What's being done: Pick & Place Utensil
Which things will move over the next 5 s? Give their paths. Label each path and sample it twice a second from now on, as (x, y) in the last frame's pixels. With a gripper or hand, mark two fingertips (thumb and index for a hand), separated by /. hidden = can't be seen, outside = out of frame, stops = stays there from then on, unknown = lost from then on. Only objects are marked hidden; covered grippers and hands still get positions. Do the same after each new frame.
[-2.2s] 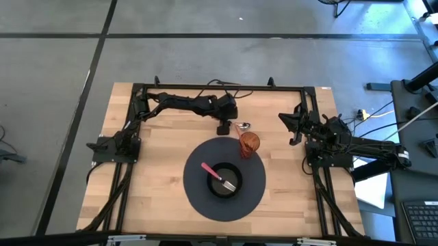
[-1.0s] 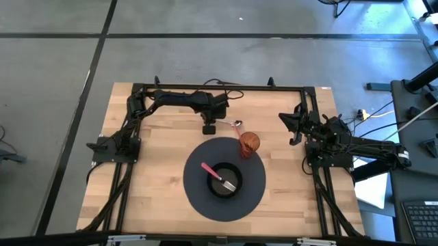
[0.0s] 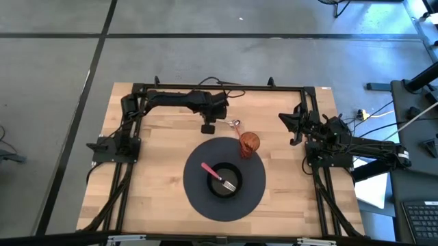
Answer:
spoon with orange handle: (222, 120) (222, 120) (222, 120) (222, 120) (222, 120) (222, 120) (218, 121) (211, 123) (205, 126) (199, 128) (199, 128)
robot's left gripper: (215, 119)/(215, 120) (219, 120)/(219, 120) (229, 117)/(228, 123) (228, 122)/(227, 127) (227, 121)/(226, 126) (222, 117)/(222, 122) (216, 122)/(216, 122) (209, 124)/(209, 125) (197, 131)/(197, 131) (198, 128)/(198, 130) (202, 126)/(202, 130)

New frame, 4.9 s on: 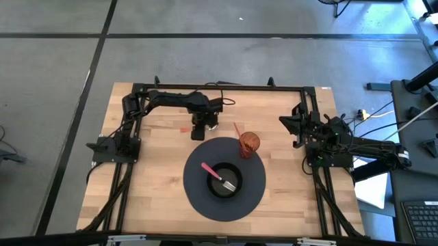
robot's left gripper: (201, 128)/(200, 131) (204, 125)/(203, 130) (205, 124)/(204, 130) (204, 127)/(203, 133) (204, 127)/(204, 131) (204, 131)/(204, 132) (204, 130)/(204, 130) (204, 128)/(204, 128) (204, 128)/(204, 128) (204, 126)/(204, 126) (202, 121)/(202, 121)

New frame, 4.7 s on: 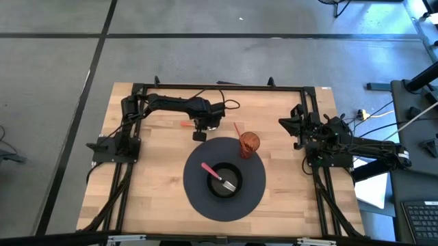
spoon with orange handle: (198, 125) (196, 120) hidden hidden hidden hidden (196, 128) (197, 132) (205, 140) (217, 148) (219, 158)
red straw: (240, 138) (240, 138) (240, 138) (240, 139) (240, 139) (240, 139) (241, 145) (244, 150) (247, 150) stops
robot's left gripper: (204, 126)/(204, 126) (203, 120)/(202, 120) (203, 117)/(203, 117) (204, 124)/(204, 124) (204, 126)/(204, 126) (202, 121)/(202, 121) (202, 127)/(202, 127) (204, 134)/(204, 135) (214, 144)/(214, 144) (222, 152)/(222, 152) (224, 163)/(224, 163)

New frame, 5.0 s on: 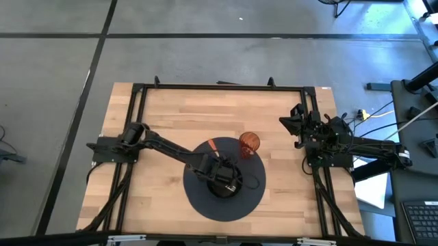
spoon with orange handle: (219, 158) (222, 155) (224, 163) (223, 166) (222, 169) stops
robot's left gripper: (224, 163)/(224, 163) (225, 158)/(224, 158) (227, 160)/(224, 160) (223, 149)/(220, 150) (192, 149)/(192, 149) (169, 125)/(169, 125) (163, 128)/(163, 128) (171, 137)/(171, 137) (172, 144)/(172, 144) (172, 143)/(172, 143) (173, 136)/(173, 136)
robot's right gripper: (279, 119)/(279, 118) (278, 122)/(278, 121) (279, 122)/(278, 121) (278, 122)/(278, 121) (276, 124)/(276, 123) (277, 123)/(277, 123) (279, 125)/(279, 125) (281, 127)/(281, 127) (280, 129)/(280, 129) stops

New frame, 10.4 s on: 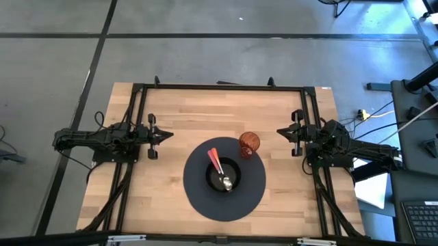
hand on the left: outside outside outside outside outside outside (322, 3)/(326, 2) (421, 19)/(426, 19) (416, 34)/(418, 39) (357, 12)/(355, 18) outside
hand on the right: outside outside outside outside outside outside outside (423, 15)/(426, 18) (419, 34)/(417, 38) (357, 14)/(353, 20) outside

